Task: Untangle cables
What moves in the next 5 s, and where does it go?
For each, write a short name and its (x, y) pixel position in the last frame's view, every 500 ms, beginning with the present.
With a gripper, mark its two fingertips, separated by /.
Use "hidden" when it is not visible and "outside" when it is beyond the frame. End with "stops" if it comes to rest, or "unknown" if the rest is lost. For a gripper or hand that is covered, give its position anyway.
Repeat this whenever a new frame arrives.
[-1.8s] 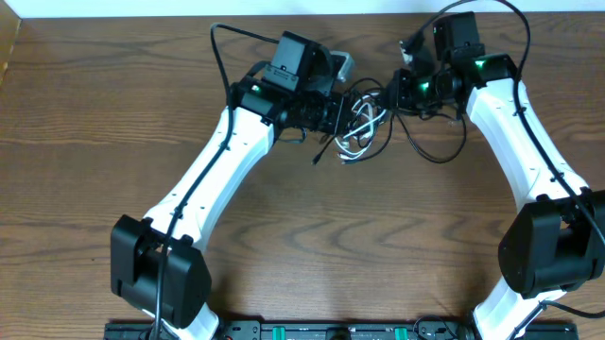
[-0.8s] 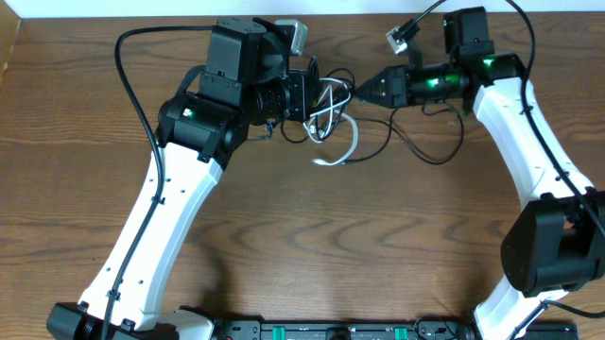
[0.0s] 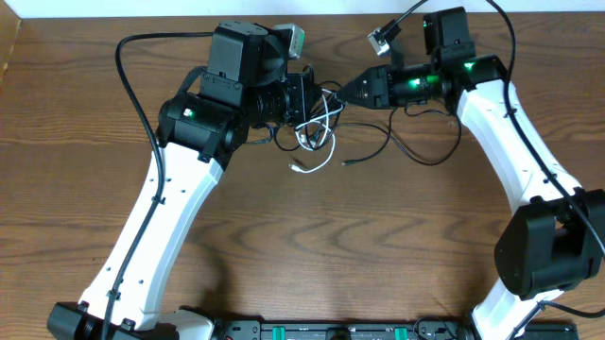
white cable: (317, 131) (308, 143) (304, 140) (329, 122) (349, 109) (366, 105) (345, 126) (310, 135) stops
black cable bundle: (357, 123) (340, 129) (333, 131) (347, 122) (358, 114) (367, 111) (362, 125) (342, 144) stops
robot's left gripper: (318, 90)/(320, 90) (319, 91)/(321, 92) (321, 86)/(323, 86) (302, 69)/(303, 70) (293, 70)/(295, 70) (289, 73)/(291, 73) (286, 82)/(288, 82) (288, 85)/(290, 85) stops
robot's right gripper: (338, 95)/(345, 96) (316, 106)/(323, 107) (312, 123)/(312, 123) (349, 118)/(349, 118) (420, 126)/(420, 126) (474, 133)/(474, 133) (453, 129)/(457, 130) (401, 101)/(410, 100) (330, 122)/(337, 109) (322, 135)/(326, 113) (315, 137)/(321, 119)

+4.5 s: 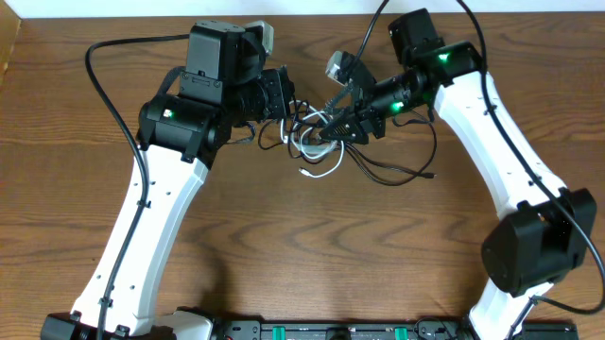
white cable: (314, 143) (312, 139) (311, 138) (310, 139) (309, 142) (320, 148) (360, 135) (347, 158) (328, 157) (327, 142) (327, 154)
black cable bundle: (342, 144) (344, 143) (344, 143) (344, 143) (344, 144) (344, 146) (358, 139) (364, 150) (359, 151) (357, 144) (352, 147)
robot's left gripper: (290, 86)/(292, 86) (290, 86)/(292, 86) (290, 86)/(292, 86) (290, 87)/(292, 87) (289, 87)/(290, 87) (281, 96)/(282, 96) (272, 119)/(273, 119) (264, 131)/(266, 131) (280, 125)/(281, 125) (299, 103)/(300, 103) (310, 110)/(311, 111)
robot's right gripper: (322, 135)/(326, 113) (315, 137)/(321, 119) (326, 128)/(344, 125) (316, 152)/(334, 153) (327, 152)/(327, 152) (347, 153)/(347, 153) (409, 112)/(409, 112) (475, 105)/(475, 105) (462, 103)/(475, 105) (362, 127)/(384, 111) (342, 122)/(362, 102)

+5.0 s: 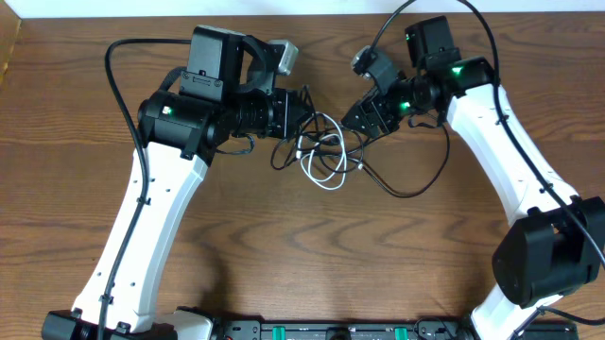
white cable: (327, 154) (331, 158) (327, 151) (357, 126) (378, 130) (333, 150) (331, 151) (331, 151) (328, 150) (335, 140) (381, 93)
black cable bundle: (352, 147) (352, 148) (350, 148) (355, 132) (343, 138) (329, 149) (329, 149) (329, 149) (330, 149) (334, 147) (348, 133)
robot's left gripper: (310, 110)/(311, 111) (315, 113)/(317, 113) (316, 113)/(317, 113) (271, 103)/(273, 103) (250, 102)/(252, 102) (253, 103)/(255, 103) stops
robot's right gripper: (342, 122)/(362, 102) (334, 128)/(350, 111) (323, 115)/(324, 115) (420, 85)/(420, 85) (519, 102)/(519, 102) (442, 90)/(469, 90) (350, 124)/(368, 116) (315, 145)/(328, 131) (299, 149)/(305, 142) (337, 129)/(337, 129) (454, 20)/(454, 20)

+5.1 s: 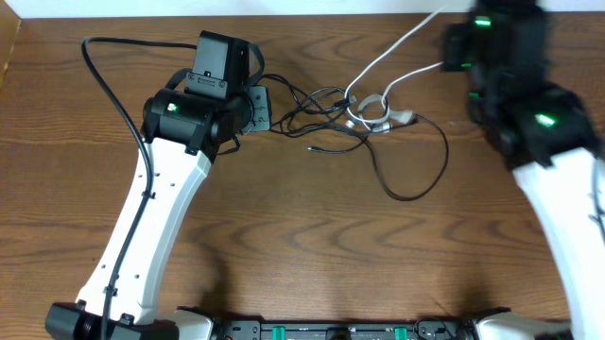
white cable: (388, 87) (447, 77) (466, 71) (471, 80) (469, 91) (470, 88) (443, 82) (445, 82) (462, 84) (473, 89) (475, 100)
black cable bundle: (350, 131) (359, 144) (354, 151) stops
robot's left gripper: (253, 106)/(255, 106) (254, 117)/(256, 117) (253, 126)/(255, 126) (257, 134)/(258, 134) (259, 145)/(262, 145) (259, 141)/(264, 141) (260, 140)/(265, 140) stops
robot's right gripper: (474, 13)/(474, 13) outside outside outside outside outside (516, 7)/(516, 7) (442, 8)/(442, 8) outside outside outside

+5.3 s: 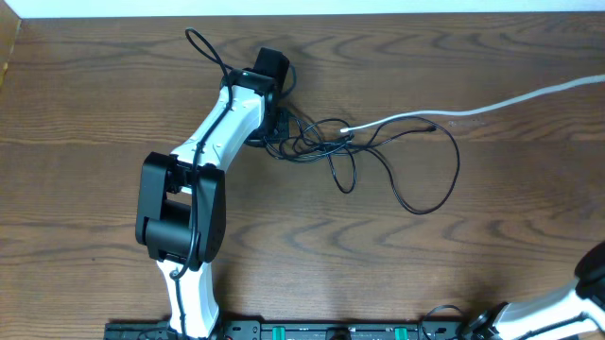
white cable: (475, 108) (444, 131) (440, 129) (440, 130) (438, 118) (449, 103) (470, 124) (479, 132) stops
robot's right gripper: outside outside (496, 65)/(533, 73) (374, 107)/(402, 96) (372, 119)/(372, 119) (438, 41)/(438, 41) (496, 104)/(497, 105) (496, 127)/(515, 137) (482, 143)/(501, 156) (485, 148)/(500, 159) (474, 148)/(489, 158)

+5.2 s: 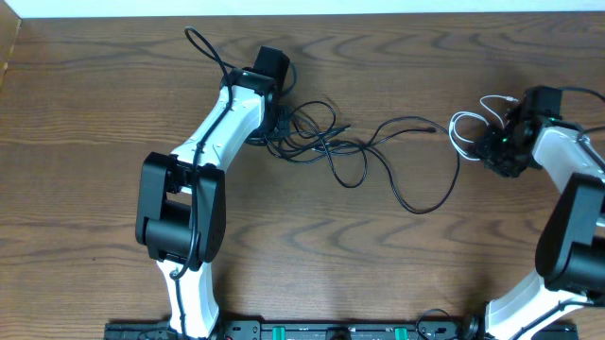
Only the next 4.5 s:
white cable: (478, 130) (478, 130) (478, 130) (479, 125) (505, 104) hidden hidden (577, 125) (577, 105) hidden
robot's right gripper: (470, 150)/(485, 160) (483, 136)/(503, 150) (482, 136)/(502, 150) (492, 137)/(495, 139) (526, 81)/(526, 81) outside outside outside outside outside

